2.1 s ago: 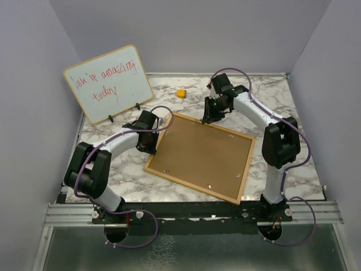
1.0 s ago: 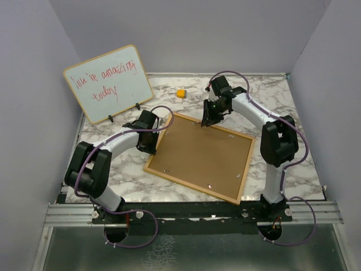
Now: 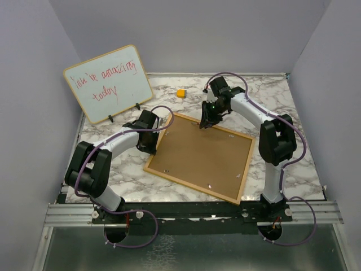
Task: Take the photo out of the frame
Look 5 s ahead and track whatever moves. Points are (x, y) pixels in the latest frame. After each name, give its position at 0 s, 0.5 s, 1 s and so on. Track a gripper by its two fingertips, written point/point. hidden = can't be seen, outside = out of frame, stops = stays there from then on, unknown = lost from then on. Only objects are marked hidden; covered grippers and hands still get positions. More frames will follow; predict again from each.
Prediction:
blue and red screwdriver: (206, 124) (208, 124) (209, 123) (209, 123) (208, 123) (207, 124) (208, 128) (207, 127) (222, 113) (257, 124) (260, 131)
robot's left gripper: (153, 153)/(155, 153) (154, 153)/(155, 153) (153, 153)/(156, 153) (154, 153)/(155, 153) (154, 153)/(155, 153) (154, 153)/(155, 153) (154, 153)/(155, 153) (154, 153)/(155, 153) (151, 152)/(159, 153) (142, 141)/(155, 143) (132, 137)/(149, 137)
robot's right gripper: (201, 128)/(204, 128) (204, 127)/(207, 127) (205, 125)/(208, 125) (206, 127)/(209, 126) (205, 127)/(208, 126) (204, 127)/(206, 126) (205, 132)/(207, 131) (203, 133)/(205, 132) (221, 115)/(224, 114) (256, 125)/(259, 127) (261, 136)/(264, 138)

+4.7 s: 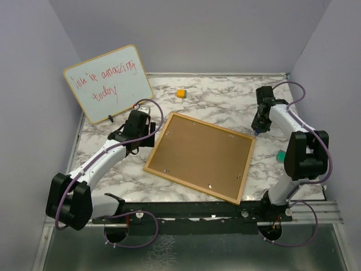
blue and red screwdriver: (258, 129) (262, 132) (263, 134) (263, 136) stops
robot's left gripper: (137, 139)/(151, 140) (131, 136)/(148, 137) (132, 136)/(148, 137) (131, 137)/(148, 137) (132, 137)/(149, 137) (132, 137)/(149, 137) (135, 139)/(154, 138) (144, 162)/(160, 153) (149, 170)/(163, 160) (152, 172)/(166, 163) (152, 174)/(165, 165)
robot's right gripper: (257, 131)/(260, 132) (262, 135)/(265, 136) (264, 137)/(267, 138) (263, 138)/(266, 139) (262, 137)/(267, 139) (261, 138)/(268, 140) (251, 126)/(262, 129) (219, 126)/(229, 124) (212, 129)/(221, 126) (212, 127)/(219, 124) (214, 128)/(218, 127)

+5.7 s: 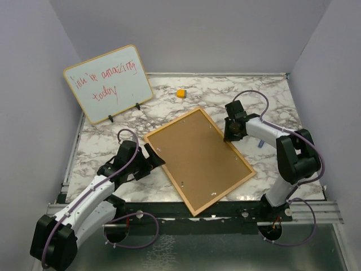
robot's left gripper: (151, 172)/(164, 162) (151, 167)/(166, 159) (146, 156)/(164, 151) (142, 155)/(160, 149) (142, 156)/(160, 151) (144, 158)/(162, 154) (130, 149)/(148, 144) (125, 151)/(143, 144) (121, 150)/(139, 142) (112, 147)/(130, 138) (108, 146)/(126, 137)
robot's right gripper: (226, 139)/(230, 140) (229, 145)/(232, 146) (229, 142)/(232, 144) (226, 133)/(240, 138) (224, 140)/(237, 145) (221, 143)/(233, 147) (194, 152)/(211, 154) (172, 169)/(192, 168) (166, 172)/(186, 169) (162, 186)/(178, 181) (159, 186)/(171, 182)

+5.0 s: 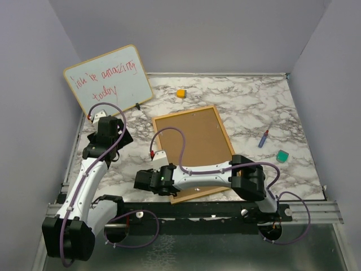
yellow wooden picture frame: (198, 152) (198, 152) (198, 152) (199, 151) (197, 153) (195, 155) (193, 157) (191, 158) (195, 158) (196, 157) (193, 156)
robot's left gripper: (108, 146)/(126, 137) (108, 146)/(126, 136) (107, 146)/(125, 136) (134, 153)/(148, 143) (151, 154)/(160, 146) (157, 157)/(163, 150) (161, 155)/(164, 151) (161, 154)/(162, 152) (165, 153)/(166, 151) (166, 153)/(167, 150) (163, 150)/(165, 148)
robot's right gripper: (159, 186)/(171, 182) (163, 185)/(172, 182) (167, 183)/(169, 182) (170, 181)/(172, 180) (171, 186)/(173, 185) (167, 186)/(169, 186) (164, 189)/(166, 188) (163, 189)/(165, 188) (159, 187)/(168, 184) (160, 184)/(169, 182) (169, 181)/(175, 179)

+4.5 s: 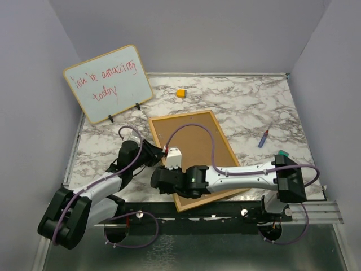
yellow wooden picture frame: (196, 157) (193, 156) (192, 156) (195, 159) (196, 160) (194, 161) (193, 161) (193, 161) (191, 159) (187, 156) (184, 154)
robot's left gripper: (165, 153)/(167, 150) (163, 150)/(165, 148) (161, 151)/(163, 149) (161, 152)/(168, 147) (163, 153)/(167, 150) (164, 152)/(167, 149) (164, 152)/(168, 149) (164, 152)/(166, 150) (161, 148)/(163, 146) (158, 144)/(161, 142) (156, 141)/(160, 139)
robot's right gripper: (160, 184)/(169, 182) (169, 181)/(175, 179) (167, 181)/(168, 181) (173, 186)/(174, 186) (170, 186)/(171, 185) (169, 186)/(169, 186) (167, 186)/(168, 186) (168, 187)/(168, 187) (156, 184)/(170, 181) (182, 166)/(201, 164) (203, 161)/(223, 161)

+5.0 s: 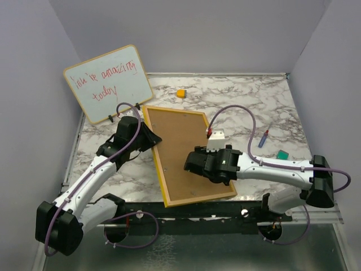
yellow wooden picture frame: (184, 154) (177, 152) (168, 147) (148, 141) (159, 137) (164, 137) (167, 137) (169, 138) (171, 139) (173, 141) (174, 144)
robot's left gripper: (156, 141)/(160, 139) (151, 138)/(155, 136) (141, 127)/(146, 126) (135, 110)/(140, 110) (154, 107)/(159, 107) (170, 106)/(174, 107) (174, 107)/(178, 108) (177, 108)/(182, 108) (182, 109)/(186, 109) (185, 108)/(190, 108) (188, 111)/(193, 111)
robot's right gripper: (202, 162)/(223, 161) (209, 154)/(225, 160) (198, 154)/(212, 159) (194, 153)/(206, 158) (196, 141)/(205, 144) (193, 138)/(199, 140) (172, 141)/(184, 143) (170, 138)/(181, 141) (174, 139)/(184, 142) (177, 141)/(185, 145) (184, 144)/(188, 145)

